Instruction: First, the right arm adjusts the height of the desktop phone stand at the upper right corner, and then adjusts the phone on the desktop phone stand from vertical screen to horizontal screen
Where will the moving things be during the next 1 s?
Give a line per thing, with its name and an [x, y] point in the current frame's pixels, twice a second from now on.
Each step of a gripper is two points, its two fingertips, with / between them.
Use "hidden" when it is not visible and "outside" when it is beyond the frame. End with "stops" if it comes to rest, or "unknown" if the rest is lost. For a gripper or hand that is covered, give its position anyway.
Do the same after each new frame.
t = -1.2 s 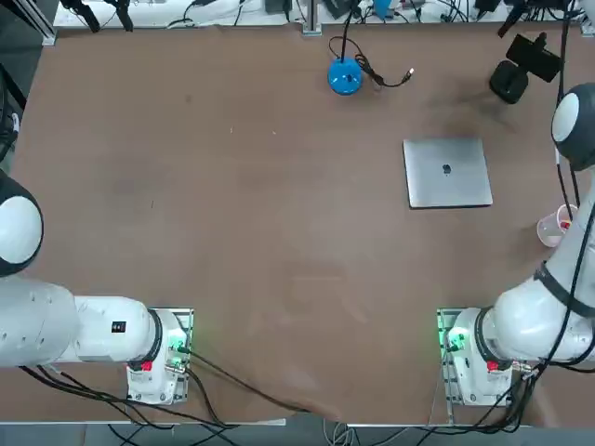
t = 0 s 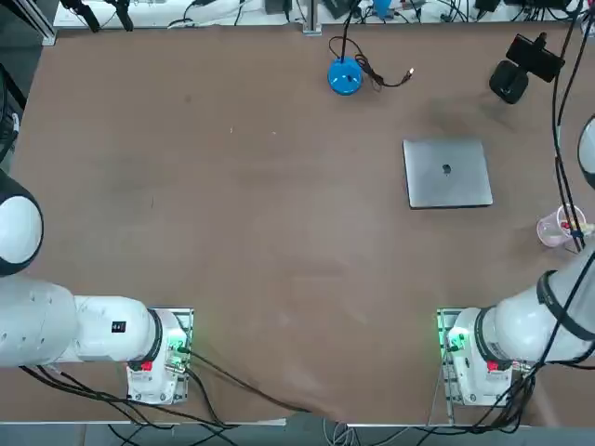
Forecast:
right gripper: outside [520, 22]/[550, 13] [526, 38]/[552, 39]

